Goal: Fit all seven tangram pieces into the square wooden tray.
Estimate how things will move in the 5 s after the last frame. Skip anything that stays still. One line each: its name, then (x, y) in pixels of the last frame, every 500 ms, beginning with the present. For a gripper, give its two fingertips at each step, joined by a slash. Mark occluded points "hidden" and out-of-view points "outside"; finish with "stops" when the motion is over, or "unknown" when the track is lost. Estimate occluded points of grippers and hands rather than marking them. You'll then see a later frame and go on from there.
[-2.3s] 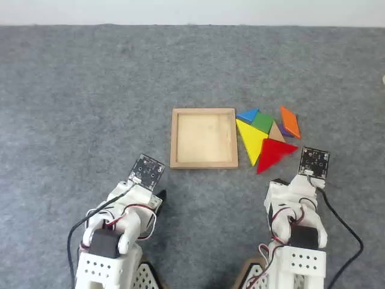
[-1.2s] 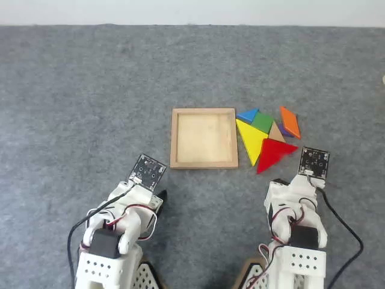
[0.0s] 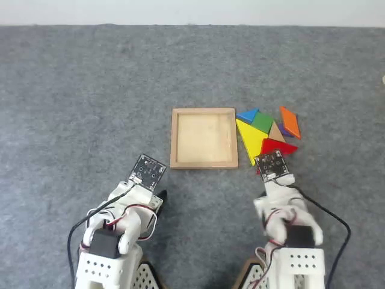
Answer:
large red triangle: (274, 154) (274, 154) (274, 154) (274, 154) (274, 154) (274, 152) (275, 151) (276, 151) (276, 152) (276, 153) (280, 149)
right gripper: (266, 193)/(271, 191) (268, 175)/(275, 176) (270, 158)/(279, 161) (272, 141)/(283, 145) (268, 144)/(286, 153) (265, 145)/(285, 155) (266, 144)/(286, 156) (270, 137)/(290, 149) (270, 139)/(291, 148) (266, 148)/(290, 154) (271, 146)/(293, 153)

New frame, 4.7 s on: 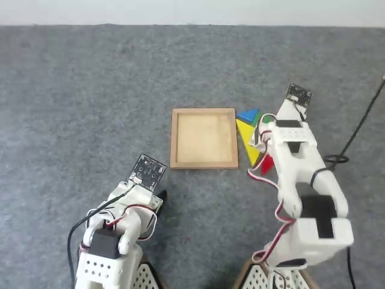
large red triangle: (276, 153) (283, 147) (284, 146) (284, 145) (288, 141) (295, 138) (299, 144) (303, 153) (306, 162) (301, 164) (285, 176)
orange parallelogram: hidden (292, 120) (292, 118) (292, 117) hidden hidden hidden hidden (298, 105) stops
right gripper: (265, 150)/(289, 155) (275, 144)/(295, 152) (275, 142)/(295, 151) (276, 141)/(295, 150) (280, 135)/(299, 144) (287, 131)/(304, 142) (293, 136)/(309, 147) (297, 143)/(313, 154) (302, 151)/(316, 161) (308, 147)/(322, 158) (295, 134)/(312, 139)

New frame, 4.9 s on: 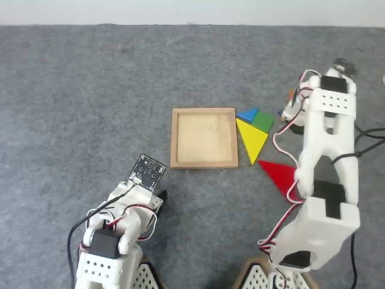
large red triangle: (285, 176) (285, 176) (285, 176) (285, 175) (290, 174) (296, 172) (303, 170) stops
right gripper: (297, 130)/(315, 139) (288, 148)/(303, 139) (282, 174)/(295, 159) (280, 184)/(294, 168) (284, 179)/(300, 168) (288, 172)/(307, 167) (293, 164)/(313, 166) (291, 166)/(313, 168) (291, 167)/(313, 169) stops

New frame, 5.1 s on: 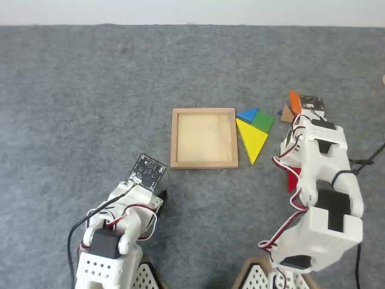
large red triangle: (299, 169) (296, 161) (293, 156) (292, 154) (292, 152) (292, 152) (292, 152) (292, 152) (292, 151) (291, 147) (291, 143)
right gripper: (291, 168)/(311, 170) (291, 166)/(309, 167) (290, 157)/(309, 158) (287, 156)/(310, 157) (284, 151)/(308, 150) (277, 152)/(303, 148) (280, 160)/(306, 155) (282, 155)/(305, 151) (282, 155)/(304, 150) (282, 152)/(303, 147) (282, 145)/(302, 139)

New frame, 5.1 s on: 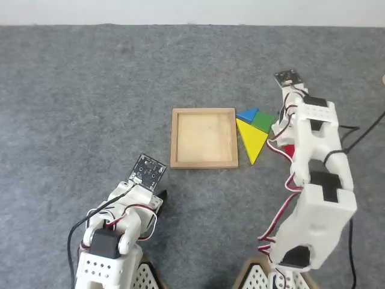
large red triangle: (291, 142) (289, 140) (291, 144) (293, 148) (295, 151) (295, 152) (295, 152) (293, 151) (281, 149) (255, 147) (230, 144)
right gripper: (282, 144)/(301, 137) (280, 144)/(300, 138) (281, 147)/(301, 142) (281, 150)/(301, 146) (282, 153)/(302, 149) (282, 153)/(302, 150) (282, 154)/(303, 151) (280, 154)/(301, 151) (269, 153)/(289, 149) (244, 151)/(264, 145) (219, 149)/(239, 141)

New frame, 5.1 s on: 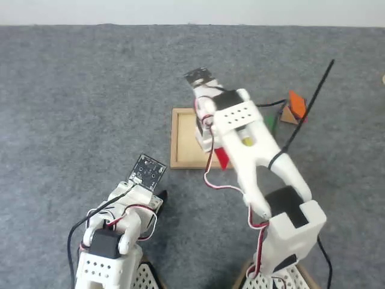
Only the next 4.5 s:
large red triangle: (224, 144) (216, 134) (203, 126) (188, 138) (189, 138) (187, 138) stops
right gripper: (214, 148)/(234, 140) (206, 140)/(225, 130) (194, 127)/(214, 125) (179, 141)/(200, 137) (203, 125)/(215, 122) (195, 135)/(201, 134) (200, 130)/(205, 128) (236, 114)/(242, 112) (280, 125)/(288, 121) (260, 145)/(272, 133)

